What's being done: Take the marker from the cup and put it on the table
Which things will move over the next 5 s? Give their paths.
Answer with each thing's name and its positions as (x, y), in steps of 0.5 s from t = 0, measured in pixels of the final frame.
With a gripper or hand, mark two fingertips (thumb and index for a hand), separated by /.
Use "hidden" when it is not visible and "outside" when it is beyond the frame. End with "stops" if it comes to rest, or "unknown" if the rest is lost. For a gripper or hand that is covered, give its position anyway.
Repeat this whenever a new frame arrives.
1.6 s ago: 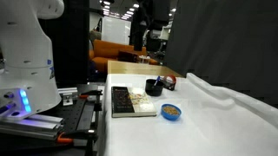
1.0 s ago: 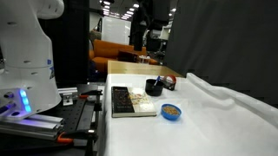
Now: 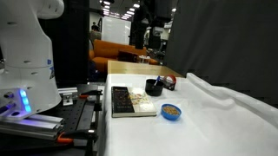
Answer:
white VR controller: hidden hidden (45, 33) hidden hidden hidden hidden hidden hidden (53, 39) (56, 39)
gripper: (156, 48)/(140, 49) (182, 37)/(163, 42) (190, 37)/(171, 42) (190, 37)/(170, 42) (189, 37)/(170, 42) (189, 37)/(170, 42) (187, 32)/(169, 39) (187, 32)/(169, 39) (187, 33)/(169, 39) (185, 35)/(168, 41) (182, 36)/(167, 42)

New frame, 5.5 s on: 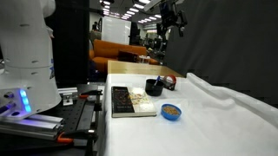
white VR controller: (47, 33) (50, 35) (57, 36) (60, 38) (58, 38) (55, 37) (55, 41) hidden (53, 39) (57, 40) (54, 39)
human hand: (48, 35)/(54, 37) (50, 38)/(57, 40) (59, 39)/(67, 42) (61, 40)/(69, 44) (58, 41)/(67, 44) (55, 42)/(62, 45) (55, 45)/(62, 48) outside (54, 42)/(62, 44) (59, 42)/(67, 45) (56, 41)/(63, 44)
gripper: (182, 36)/(166, 42) (181, 37)/(166, 42) (178, 39)/(164, 44) (177, 42)/(163, 47) (175, 43)/(161, 48) (172, 46)/(159, 49) (165, 54)/(152, 55) (162, 57)/(149, 58) stops

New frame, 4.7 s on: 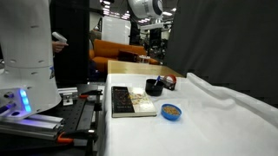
white VR controller: (58, 39) (53, 39) (57, 41) (62, 44) (60, 45) (57, 45) (58, 48) (61, 52) (60, 51) (58, 51) (56, 53)
human hand: (60, 42)/(68, 45) (53, 41)/(60, 43) (58, 44)/(65, 47) (63, 47)/(71, 51) (60, 48)/(67, 51) (57, 49)/(63, 51) (58, 51)/(64, 54) (62, 54)/(69, 59) (61, 54)/(68, 58) (59, 55)/(66, 59) (56, 56)/(62, 60)
gripper: (162, 56)/(149, 56) (162, 56)/(149, 57) (162, 57)/(149, 57) (166, 57)/(153, 57) (166, 59)/(154, 59) (166, 59)/(154, 59) (167, 60)/(155, 60) (169, 62)/(158, 62) (172, 65)/(160, 65) (172, 65)/(160, 65) (170, 67)/(159, 67)

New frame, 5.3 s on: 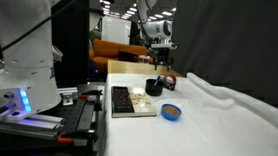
white VR controller: (55, 54) (54, 54) (56, 53) (58, 54) (60, 55) (61, 57) (60, 57) (58, 57) (57, 56) (57, 55) (57, 54)
human hand: (55, 58)/(60, 61) (54, 57)/(60, 60) (55, 57)/(62, 60) (58, 57)/(64, 61) (60, 58)/(66, 62) (61, 59)/(68, 64) (60, 60)/(67, 65) (57, 60)/(63, 64) (56, 59)/(62, 63) (56, 58)/(63, 62) (56, 58)/(63, 61)
gripper: (168, 71)/(156, 70) (164, 73)/(153, 72) (163, 73)/(151, 73) (163, 73)/(152, 73) (163, 73)/(152, 73) (164, 75)/(153, 74) stops

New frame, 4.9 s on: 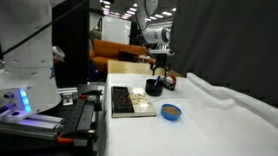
marker with blue cap: (156, 84) (156, 84) (156, 84) (156, 84) (157, 84) (160, 80) (165, 73) (169, 69) (171, 69) stops
white VR controller: (57, 54) (57, 54) (57, 54) (57, 54) (58, 50) (58, 42) (56, 35) (53, 33) (48, 33) (46, 33) (52, 36)
human hand: (56, 58)/(63, 61) (56, 58)/(63, 61) (56, 58)/(61, 61) (56, 57)/(60, 60) (57, 54)/(60, 57) (58, 46)/(62, 49) (57, 38)/(61, 42) (55, 36)/(59, 39) outside outside outside
gripper: (165, 76)/(154, 76) (165, 76)/(154, 76) (163, 77)/(155, 77) (160, 78)/(158, 78) (160, 78)/(158, 78) (163, 73)/(161, 73) (168, 63)/(166, 63) (173, 59)/(170, 59) (174, 58)/(172, 59) stops

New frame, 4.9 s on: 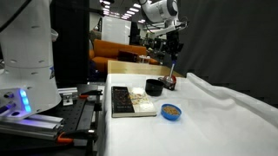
marker with blue cap: (172, 70) (174, 67) (173, 68) (171, 67) (167, 65) (165, 62) (163, 60) (164, 60) (162, 60) (157, 61) (149, 68)
white VR controller: (51, 36) (57, 40) (59, 40) (62, 37) (67, 33) (71, 31) (69, 29) hidden hidden hidden hidden
human hand: outside (57, 45)/(60, 49) (59, 44)/(62, 47) (62, 40)/(66, 44) (67, 36)/(72, 40) (71, 34)/(76, 39) (69, 32)/(75, 37) outside outside outside outside
gripper: (176, 60)/(173, 60) (178, 55)/(176, 55) (179, 57)/(177, 57) (177, 56)/(175, 56) (169, 54)/(167, 55) (167, 53)/(165, 53) (165, 50)/(163, 51) (165, 51)/(163, 51) (165, 51)/(163, 52) (159, 51)/(157, 51) (150, 61)/(148, 61)

